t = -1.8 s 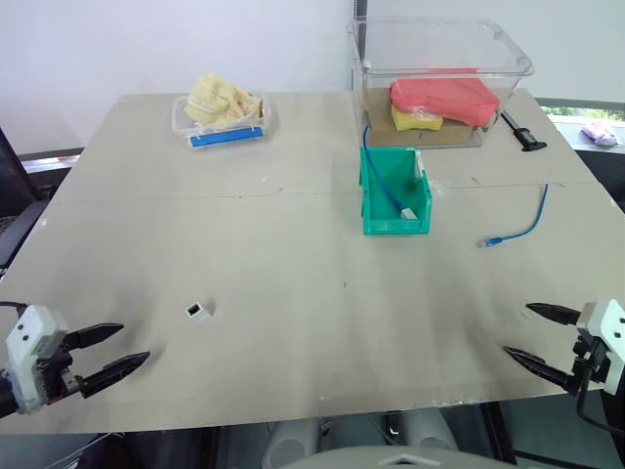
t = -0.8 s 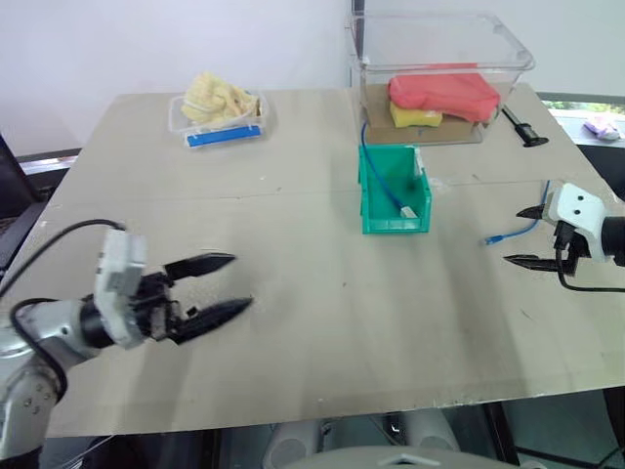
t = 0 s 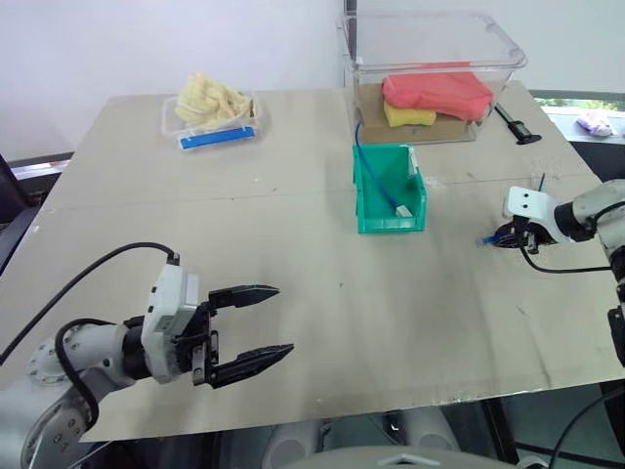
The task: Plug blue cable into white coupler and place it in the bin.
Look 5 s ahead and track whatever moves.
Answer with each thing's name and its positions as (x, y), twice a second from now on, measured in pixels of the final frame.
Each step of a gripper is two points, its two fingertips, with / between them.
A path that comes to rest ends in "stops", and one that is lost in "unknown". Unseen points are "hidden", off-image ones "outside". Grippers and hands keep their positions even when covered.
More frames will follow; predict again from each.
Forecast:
blue ethernet cable: (523, 224) (490, 252) (448, 272) (431, 279) (431, 279) (435, 258) (443, 221) (447, 201) (455, 200) (470, 198) (478, 209)
left gripper: (279, 290)/(294, 346) (288, 284)/(307, 335) (306, 276)/(325, 321) (336, 270)/(351, 313) (365, 277)/(371, 301) (375, 266)/(377, 278) (377, 238)/(378, 250) (381, 221)/(383, 232) (350, 205)/(365, 230) (281, 195)/(308, 222) (219, 257)/(245, 285)
right gripper: (494, 233)/(492, 244) (452, 263)/(450, 271) (403, 257)/(401, 294) (435, 276)/(421, 326) (482, 290)/(456, 340) (459, 272)/(438, 309) (408, 241)/(399, 258) (381, 220)/(379, 226) (390, 221)/(388, 227) (403, 224)/(401, 230) (416, 243)/(413, 249)

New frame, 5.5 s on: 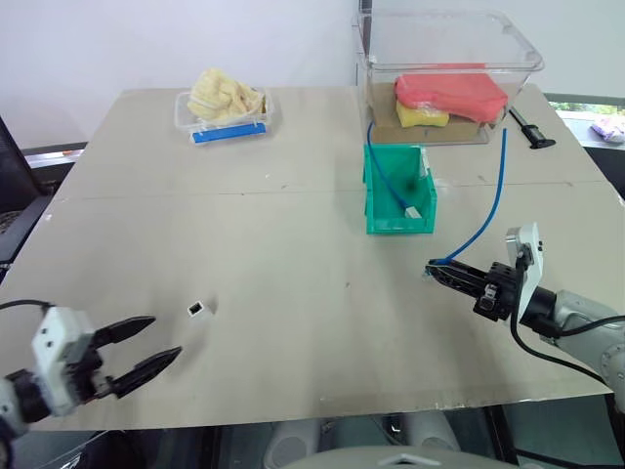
blue ethernet cable: (486, 221) (488, 227) (494, 230) (522, 215) (505, 193) (426, 178) (404, 188) (384, 196) (372, 198) (347, 149) (344, 134)
white coupler: (198, 312) (198, 312) (203, 307) (299, 275) (376, 259) (389, 272) (389, 272) (389, 273) (388, 277) (395, 223) (404, 197)
left gripper: (156, 319)/(182, 348) (189, 297)/(213, 325) (207, 302)/(218, 313) (305, 274)/(311, 282) (380, 260)/(384, 269) (390, 272)/(394, 282) (390, 272)/(394, 282) (390, 272)/(393, 281) (389, 275)/(393, 284) (399, 227)/(402, 235) (410, 182)/(412, 189)
right gripper: (430, 261)/(426, 268) (431, 272)/(427, 280) (437, 275)/(433, 283) (455, 260)/(451, 267) (444, 247)/(441, 254) (400, 248)/(397, 256) (393, 254)/(392, 263) (387, 259)/(387, 268) (406, 232)/(394, 260) (461, 242)/(428, 276) (496, 259)/(451, 287)

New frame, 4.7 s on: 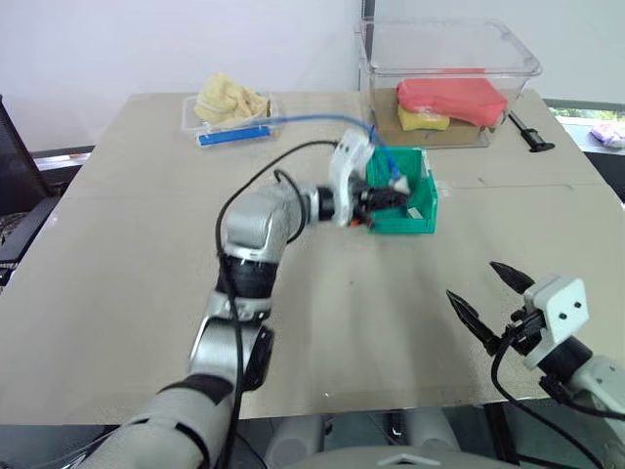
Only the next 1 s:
blue ethernet cable: (332, 117) (352, 146) (375, 157)
white coupler: (400, 186) (406, 204) (417, 209)
left gripper: (406, 193)/(408, 200) (412, 174)/(414, 181) (316, 224)/(336, 244)
right gripper: (489, 262)/(446, 290) (500, 258)/(454, 285) (504, 263)/(467, 295)

